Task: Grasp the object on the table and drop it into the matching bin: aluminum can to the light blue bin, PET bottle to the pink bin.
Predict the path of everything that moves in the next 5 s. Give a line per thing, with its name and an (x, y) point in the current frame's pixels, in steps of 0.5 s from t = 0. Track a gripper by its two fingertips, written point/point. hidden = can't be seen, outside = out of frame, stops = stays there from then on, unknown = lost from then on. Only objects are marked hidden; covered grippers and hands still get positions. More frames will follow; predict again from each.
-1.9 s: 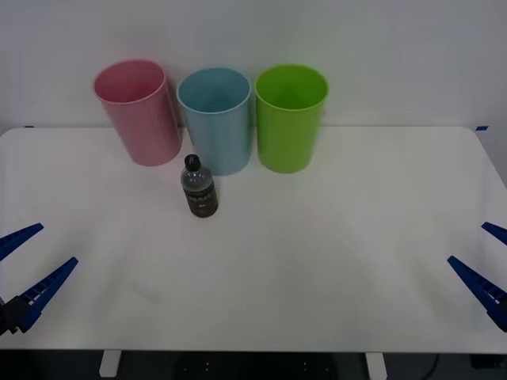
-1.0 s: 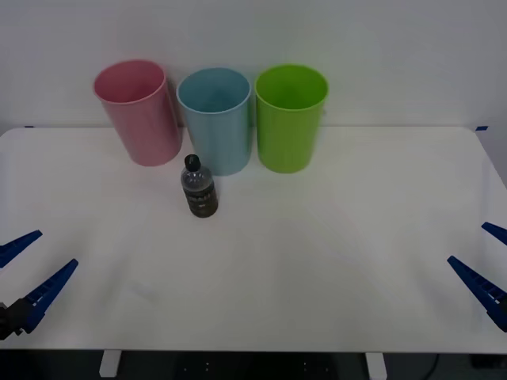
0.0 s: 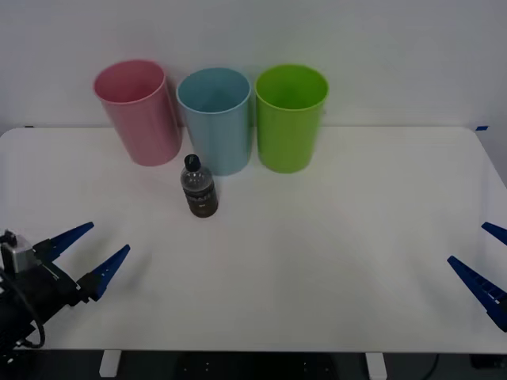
PET bottle with dark label and black cap: (199, 188) (199, 188) (199, 188) (199, 188) (199, 188) (199, 188) (199, 188) (199, 188) (195, 187) (182, 188) (153, 173)
robot's left gripper: (127, 244)/(93, 224) (153, 225)/(119, 207) (177, 217)/(142, 202) (193, 208)/(157, 194) (201, 201)/(165, 188) (209, 194)/(174, 181) (216, 187)/(181, 174) (218, 187)/(185, 174) (206, 182)/(198, 179) (195, 183)/(188, 180) (168, 175)/(160, 172)

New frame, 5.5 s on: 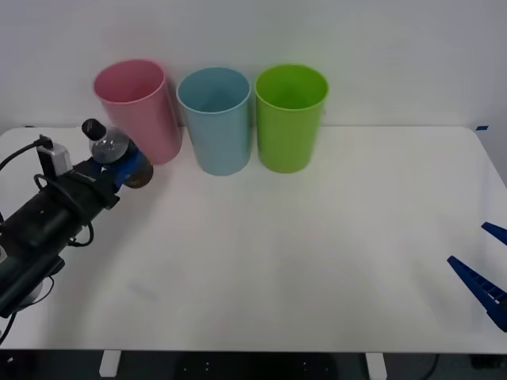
PET bottle with dark label and black cap: (120, 156) (93, 116) (72, 59) (79, 37) (92, 20) (105, 16) (131, 80) (142, 122) stops
robot's left gripper: (132, 148)/(124, 146) (108, 109)/(100, 107) (89, 52)/(81, 52) (87, 25)/(78, 24) (105, 15)/(96, 14) (119, 11)/(109, 9) (130, 10)/(101, 7) (139, 15)/(99, 11) (127, 32)/(91, 31) (97, 70)/(64, 67) (67, 112)/(35, 102)

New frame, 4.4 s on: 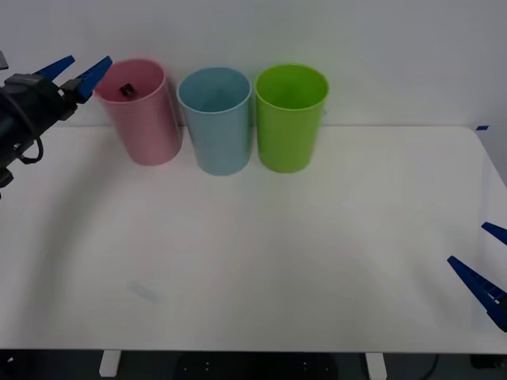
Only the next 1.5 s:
robot's left gripper: (104, 60)/(70, 59) (74, 104)/(41, 96) (50, 158)/(16, 137) (38, 218)/(2, 186)

